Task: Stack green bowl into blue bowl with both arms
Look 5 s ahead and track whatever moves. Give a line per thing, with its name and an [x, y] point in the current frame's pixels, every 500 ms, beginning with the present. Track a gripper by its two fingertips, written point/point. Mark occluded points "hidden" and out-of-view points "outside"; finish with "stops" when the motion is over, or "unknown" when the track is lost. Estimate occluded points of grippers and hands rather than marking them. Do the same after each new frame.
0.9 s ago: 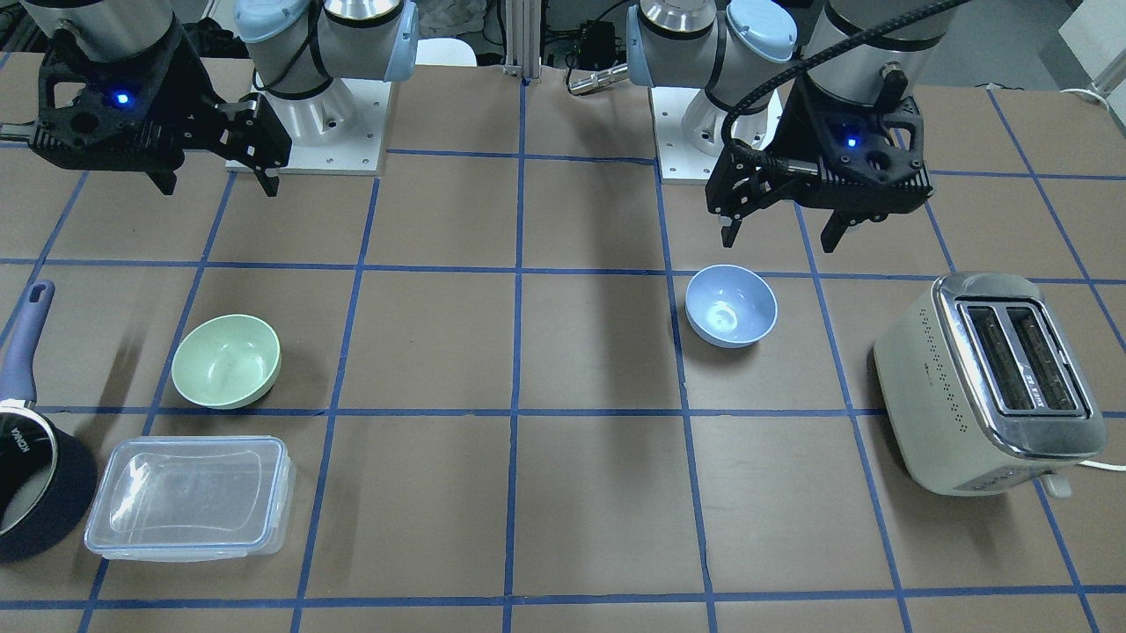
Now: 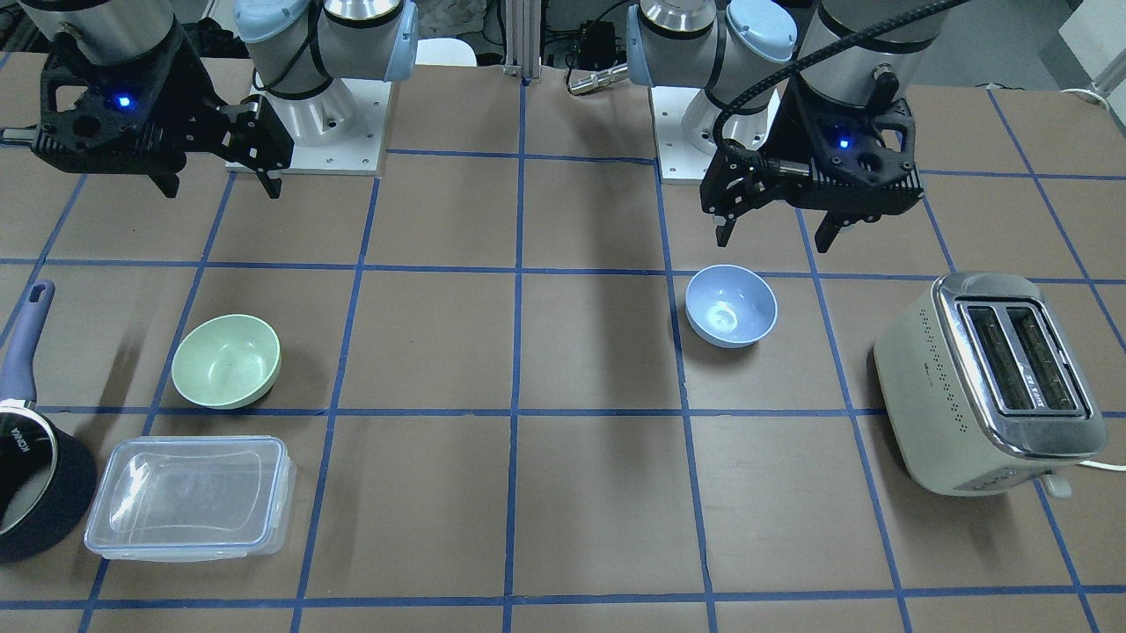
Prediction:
green bowl: [225, 362] [225, 362] [225, 362] [225, 362] [225, 362] [225, 362] [224, 364] [223, 366] [219, 363] [212, 349] [205, 336]
blue bowl: [730, 306] [730, 306] [730, 306] [730, 306] [730, 306] [730, 306] [730, 306] [730, 306] [706, 315] [643, 338] [579, 361]
robot's left gripper: [814, 245]/[723, 240] [814, 245]/[723, 240] [811, 241]/[720, 236] [810, 240]/[720, 234] [768, 258]/[692, 252] [728, 283]/[666, 279] [720, 288]/[662, 285] [708, 300]/[661, 300] [686, 309]/[680, 309] [637, 327]/[633, 327] [527, 352]/[523, 353]
robot's right gripper: [273, 191]/[180, 190] [273, 191]/[180, 190] [270, 193]/[176, 191] [268, 196]/[174, 194] [182, 233]/[91, 232] [117, 328]/[43, 318] [180, 372]/[118, 363] [202, 385]/[152, 378] [184, 385]/[177, 385] [163, 366]/[161, 366] [156, 336]/[153, 336]

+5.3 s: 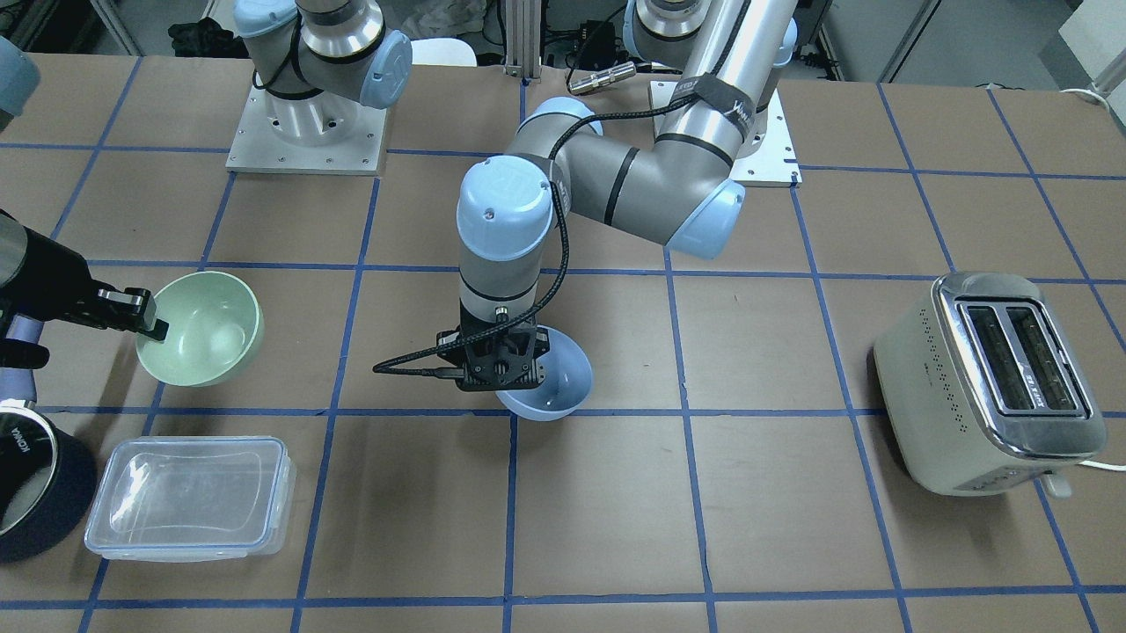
green bowl: [201, 329] [214, 332] [228, 335] [317, 352] [412, 370] [466, 382] [514, 393] [519, 403] stops
blue bowl: [544, 375] [535, 393] [526, 410] stops
robot's left gripper: [496, 376]/[492, 377] [492, 409]/[486, 409] [564, 376]/[500, 380] [755, 313]/[671, 304] [836, 250]/[746, 233] [836, 248]/[746, 235] [840, 241]/[753, 240] stops
robot's right gripper: [165, 332]/[163, 332] [182, 337]/[179, 337] [185, 338]/[182, 338] [263, 358]/[260, 358] [400, 359]/[397, 359] [458, 383]/[454, 383] [469, 391]/[466, 391] [473, 391]/[461, 391] [453, 386]/[388, 383] [347, 315]/[266, 313] [307, 236]/[221, 232]

